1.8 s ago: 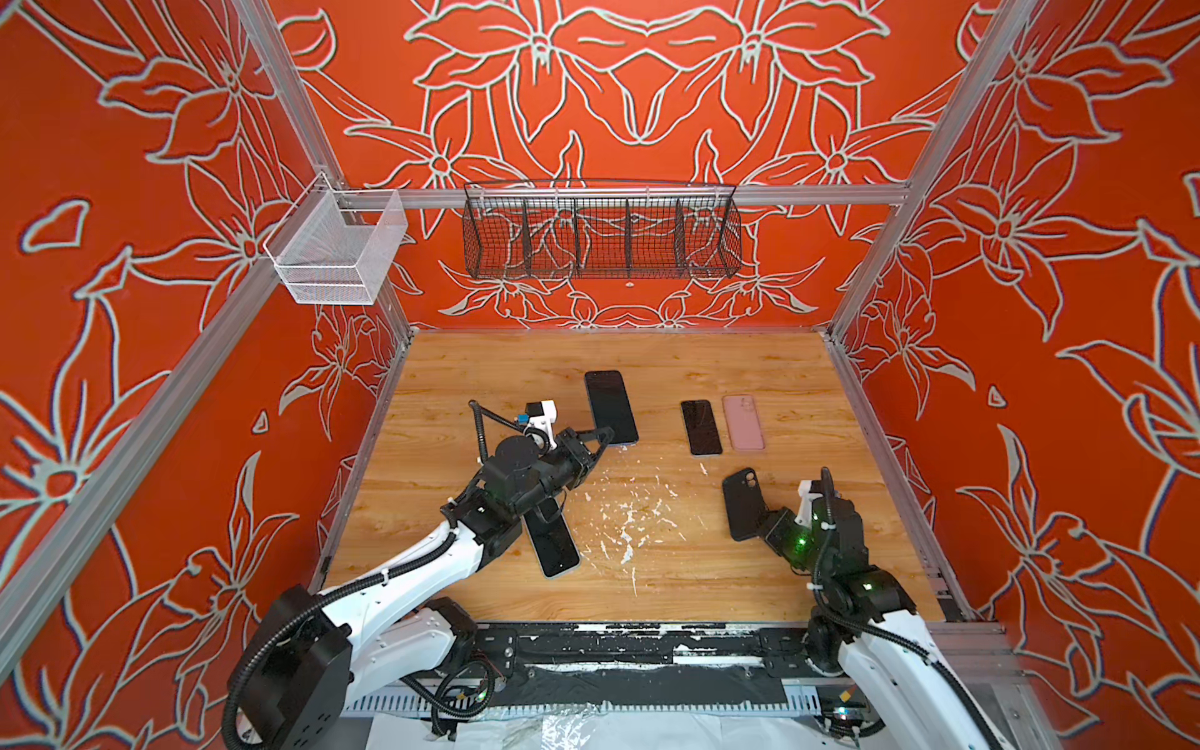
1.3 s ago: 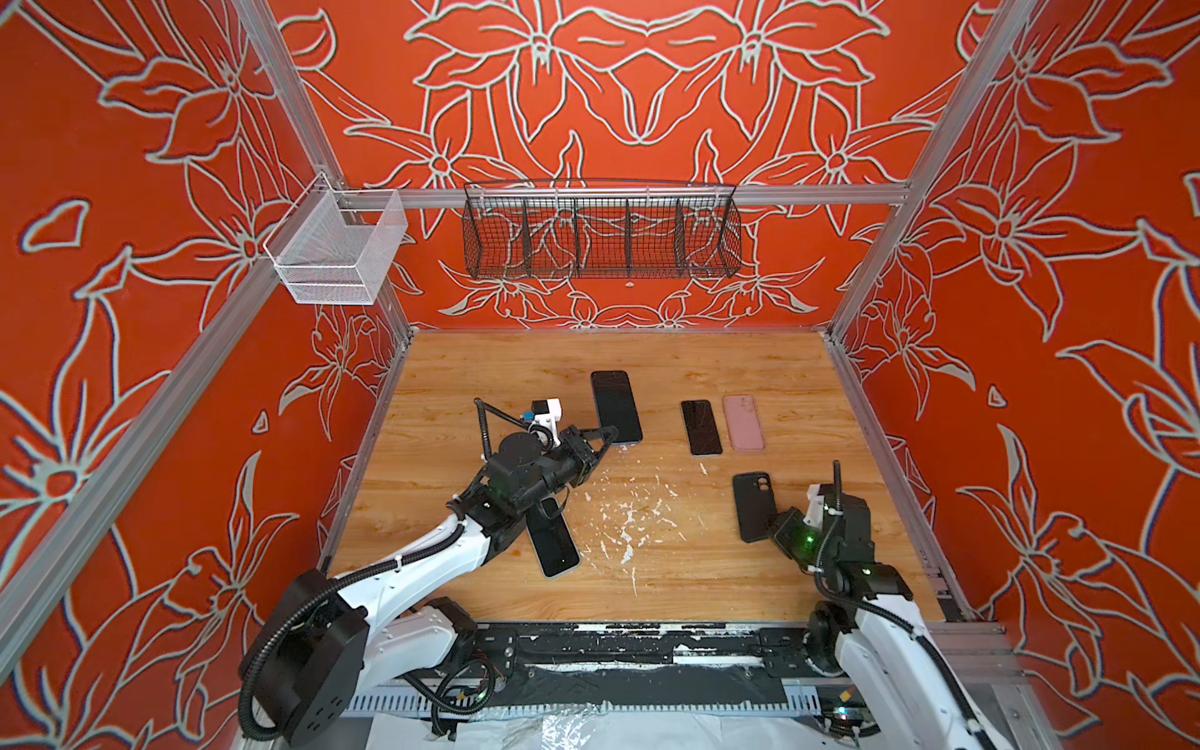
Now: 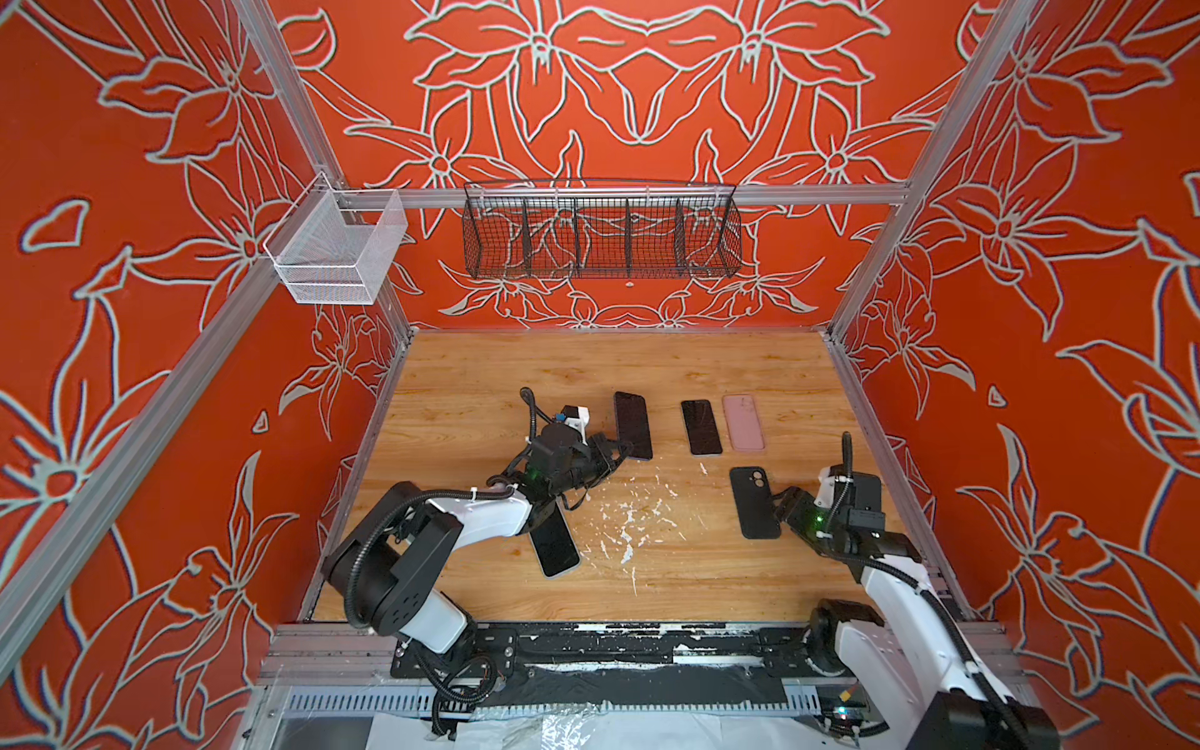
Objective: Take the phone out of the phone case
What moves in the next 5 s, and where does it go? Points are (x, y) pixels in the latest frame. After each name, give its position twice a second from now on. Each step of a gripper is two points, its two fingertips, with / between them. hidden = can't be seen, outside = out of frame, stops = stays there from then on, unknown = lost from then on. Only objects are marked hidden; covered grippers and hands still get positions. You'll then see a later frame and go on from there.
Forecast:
black smartphone: (634, 426) (648, 424) (655, 425) (656, 432) stops
left gripper: (628, 444)/(624, 456) (642, 442)/(638, 453) (650, 441)/(646, 452) (652, 445)/(648, 456) (651, 451)/(648, 463) (652, 445)/(650, 462) (593, 401)/(601, 422) (522, 377)/(538, 399) (493, 391)/(511, 413) (473, 394)/(494, 417) (475, 395)/(496, 418)
right gripper: (774, 495)/(776, 514) (770, 484)/(774, 506) (768, 481)/(773, 504) (767, 480)/(774, 505) (764, 482)/(772, 506) (752, 483)/(763, 506) (710, 488)/(723, 513) (636, 498)/(649, 527) (562, 514)/(574, 547) (527, 537)/(542, 572) (522, 539)/(537, 574)

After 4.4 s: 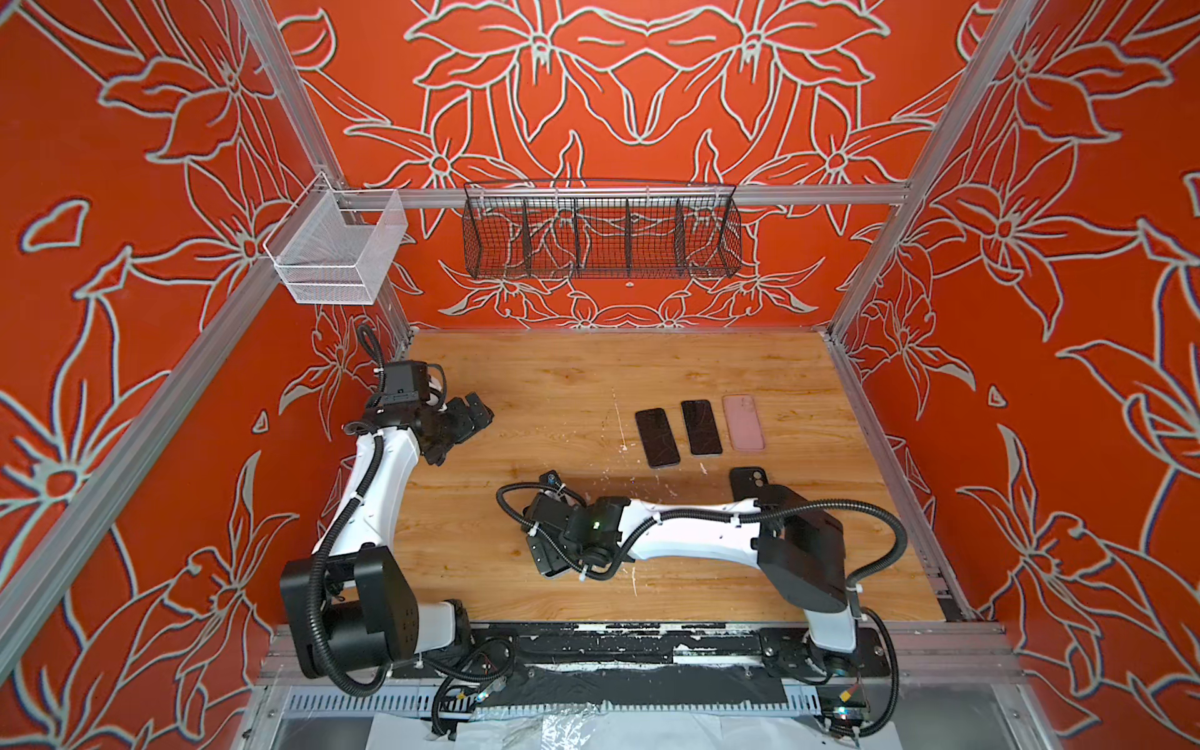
phone in light-colored case: (551, 536) (551, 536) (551, 536) (551, 536) (551, 536) (551, 536) (551, 536) (562, 533) (576, 517) (581, 506) (583, 504)
left gripper: (472, 394)/(493, 416) (476, 396)/(497, 418) (472, 394)/(494, 417) (469, 394)/(491, 414) (469, 394)/(491, 414) (469, 394)/(491, 414) (469, 394)/(493, 414) (506, 445)/(484, 488) (538, 468)/(523, 508) (561, 478)/(555, 504) (568, 480)/(563, 499)
right gripper: (529, 536)/(544, 572) (523, 538)/(538, 574) (520, 541)/(535, 574) (518, 544)/(533, 576) (518, 546)/(534, 577) (519, 547)/(536, 579) (519, 547)/(536, 579) (544, 540)/(559, 569) (560, 524)/(572, 552) (566, 514)/(578, 542) (568, 512)/(579, 538)

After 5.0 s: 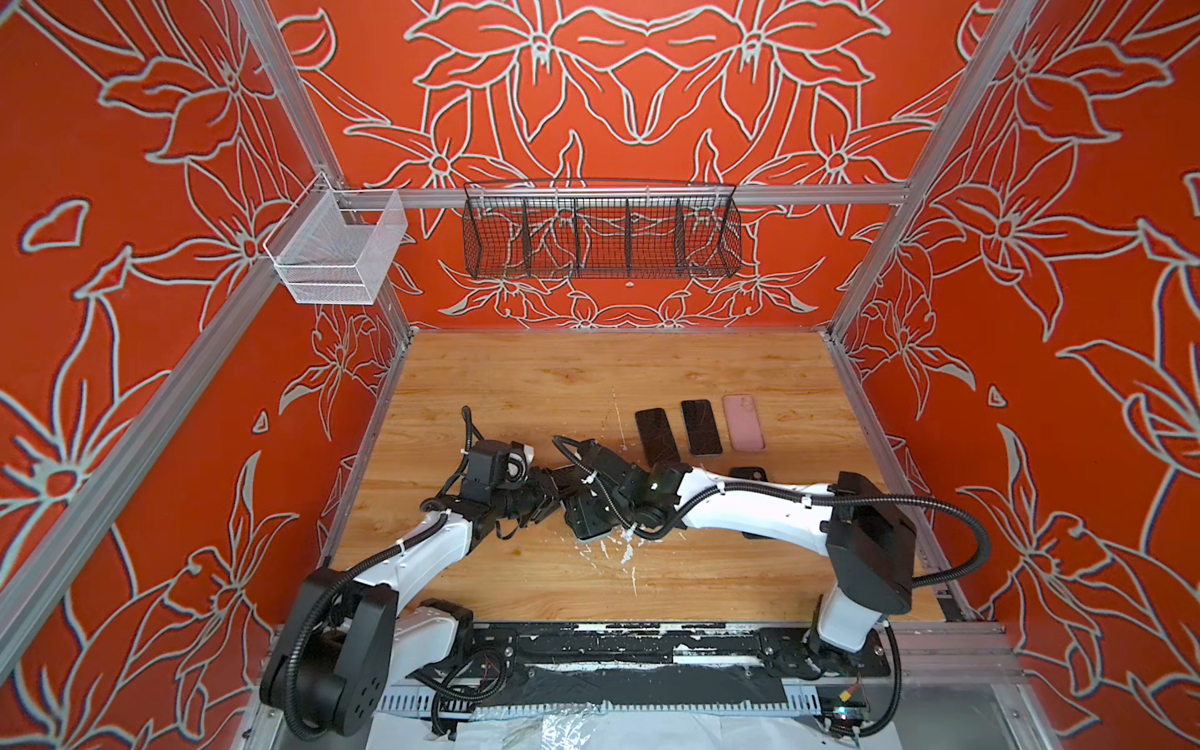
phone in light-colored case: (583, 504) (583, 504) (580, 496) (584, 482) (600, 462) (617, 443) (622, 430) (613, 428) (606, 427) stops
left gripper: (568, 480)/(563, 499) (568, 480)/(563, 497) (566, 477)/(562, 490) (571, 465)/(567, 479) (587, 447)/(582, 462) (603, 429)/(598, 445) (608, 417)/(603, 435) (596, 415)/(592, 433) (589, 416)/(585, 434) stops
right gripper: (568, 512)/(579, 538) (568, 512)/(579, 540) (573, 504)/(584, 532) (584, 496)/(597, 524) (601, 488)/(619, 518) (618, 481)/(641, 512) (624, 474)/(650, 506) (614, 467)/(641, 499) (608, 461)/(634, 495) stops

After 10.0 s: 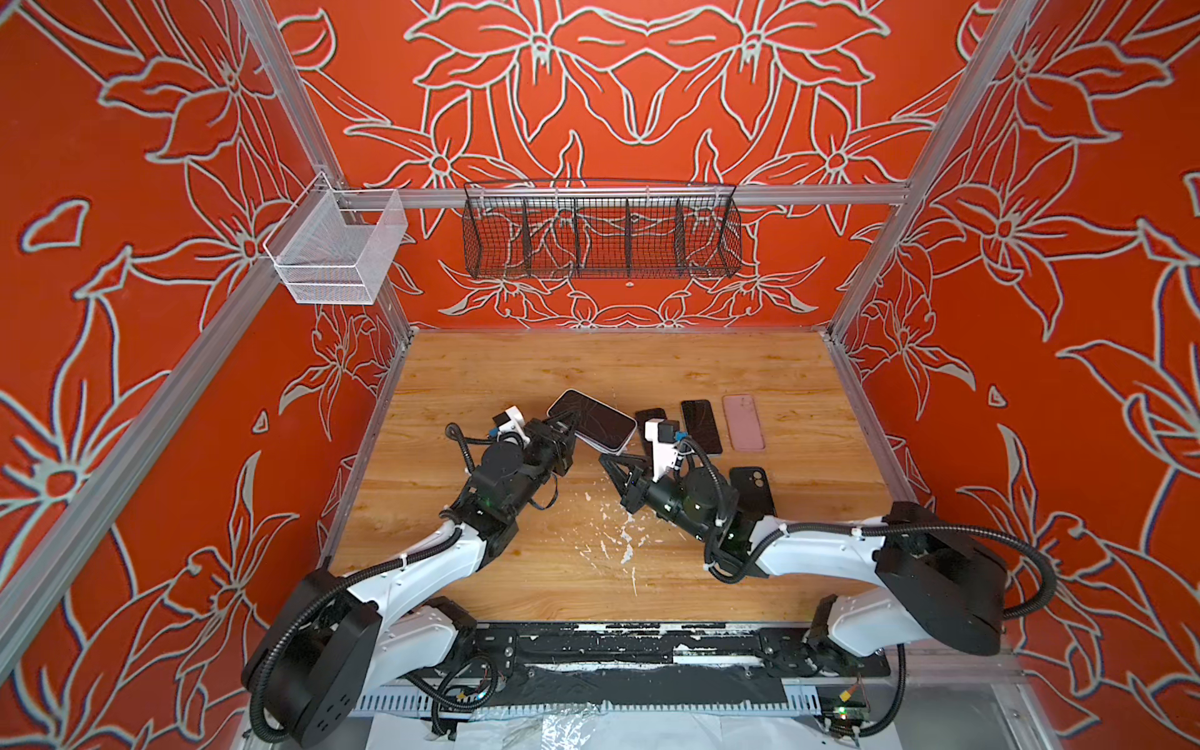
phone in light-colored case: (593, 422) (604, 426) (595, 397) (585, 402) (580, 429) (582, 443) stops
left gripper: (576, 412)/(572, 431) (589, 412)/(583, 431) (582, 381)/(575, 398) (581, 381)/(575, 397) (581, 409)/(575, 420) (586, 423)/(578, 432) (588, 422)/(580, 432) (589, 420)/(581, 429) stops
right gripper: (600, 457)/(623, 495) (607, 467)/(636, 504) (639, 472)/(669, 508) (633, 470)/(669, 499) (623, 481)/(668, 499) (614, 487)/(663, 500) (607, 490)/(657, 500) (600, 495)/(649, 502) stops

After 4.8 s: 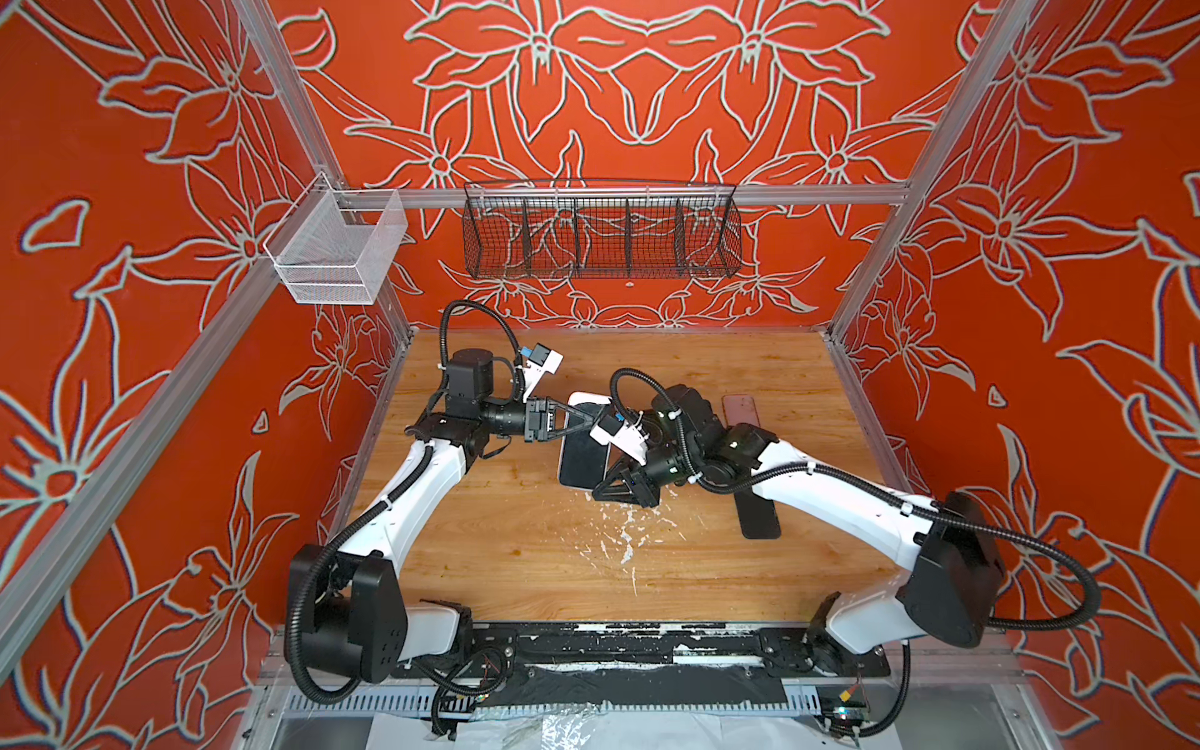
phone in light-colored case: (585, 441) (597, 439) (607, 437) (607, 436) (606, 436) (607, 435) (609, 430) (612, 426) (611, 425) (607, 422) (603, 418)
left gripper: (591, 420)/(581, 427) (605, 413)/(595, 422) (613, 412)/(604, 422) (614, 411)/(604, 421) (614, 410)/(605, 421) (615, 408)/(606, 419) (617, 403)/(609, 414) (620, 401)/(611, 411) (616, 401)/(607, 411) (605, 399)/(596, 413) (595, 396)/(586, 413)
right gripper: (591, 495)/(641, 502) (599, 497)/(643, 508) (606, 497)/(649, 509) (606, 495)/(652, 507) (607, 494)/(654, 505) (608, 492)/(657, 502) (612, 486)/(659, 499) (620, 478)/(661, 496) (627, 474)/(666, 496) (639, 467)/(676, 497) (646, 460)/(681, 498)

